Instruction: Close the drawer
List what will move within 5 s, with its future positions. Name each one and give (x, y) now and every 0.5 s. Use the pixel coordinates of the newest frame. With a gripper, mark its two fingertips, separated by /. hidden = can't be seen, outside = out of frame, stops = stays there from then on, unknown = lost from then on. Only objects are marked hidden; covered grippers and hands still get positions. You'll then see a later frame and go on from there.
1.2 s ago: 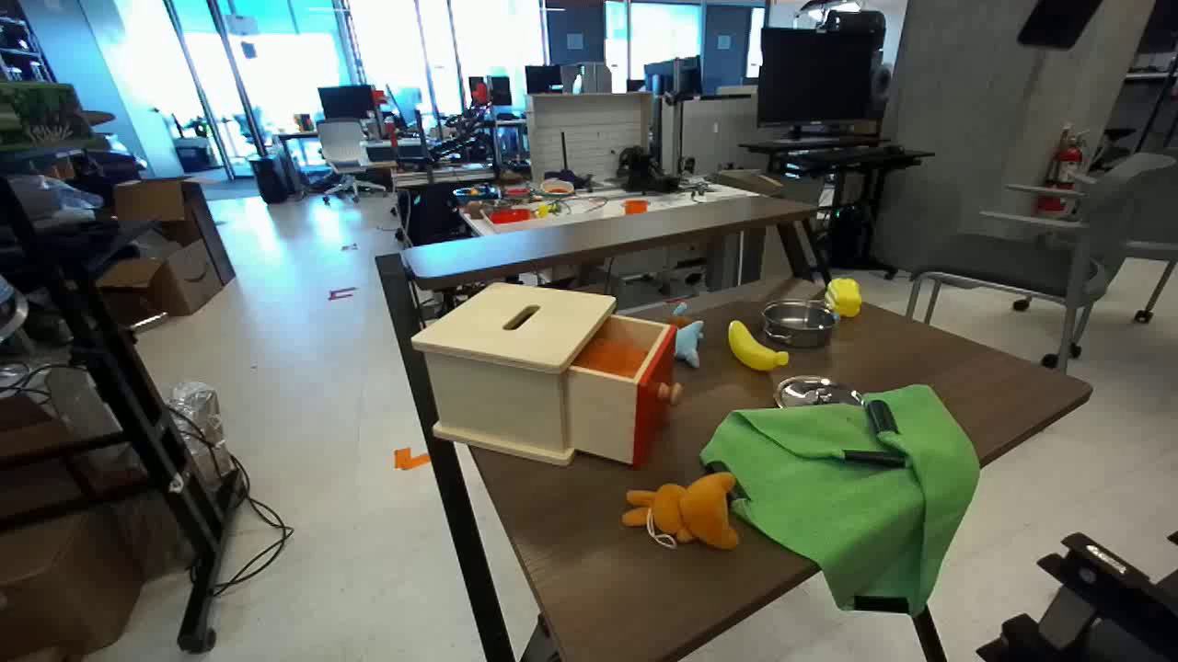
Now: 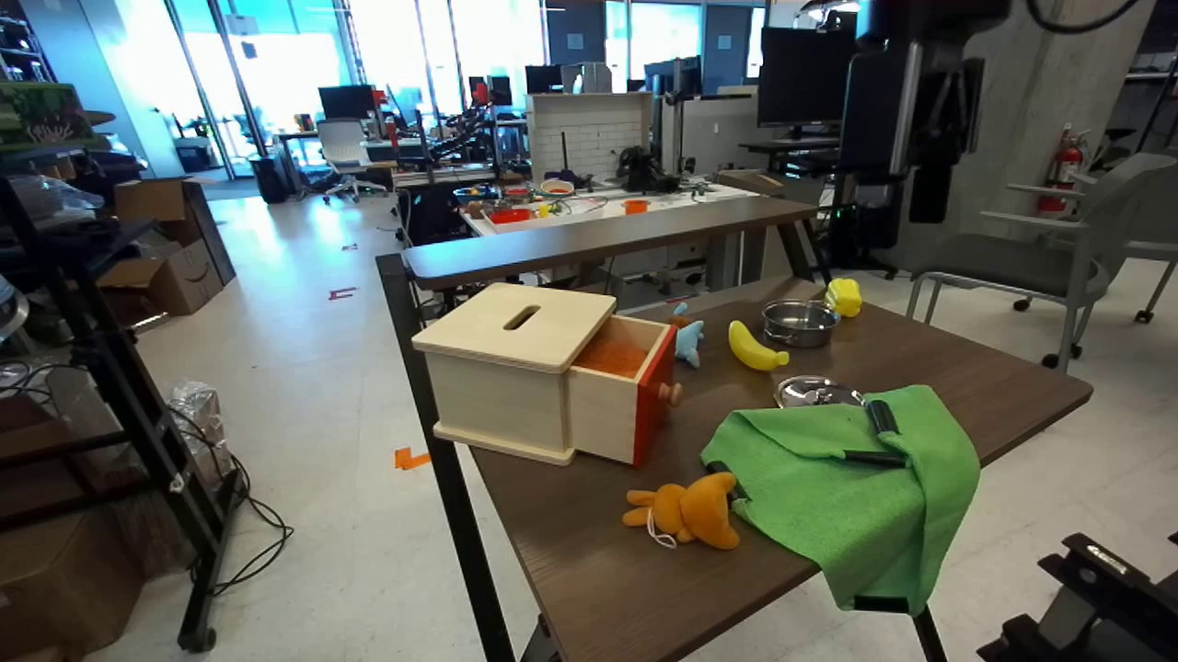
wooden drawer with red front: (595, 384) (595, 384) (595, 384) (595, 384) (595, 384) (595, 384) (594, 384) (590, 384) (577, 381) (556, 377) (537, 374)
gripper: (926, 220)/(880, 244) (858, 308)/(831, 355) (791, 334)/(771, 390) (736, 346)/(717, 401) (702, 351)/(686, 403) (708, 358)/(693, 403) (705, 363)/(689, 409) (688, 351)/(669, 393) (672, 361)/(652, 404) (645, 351)/(621, 393) (630, 349)/(603, 390)

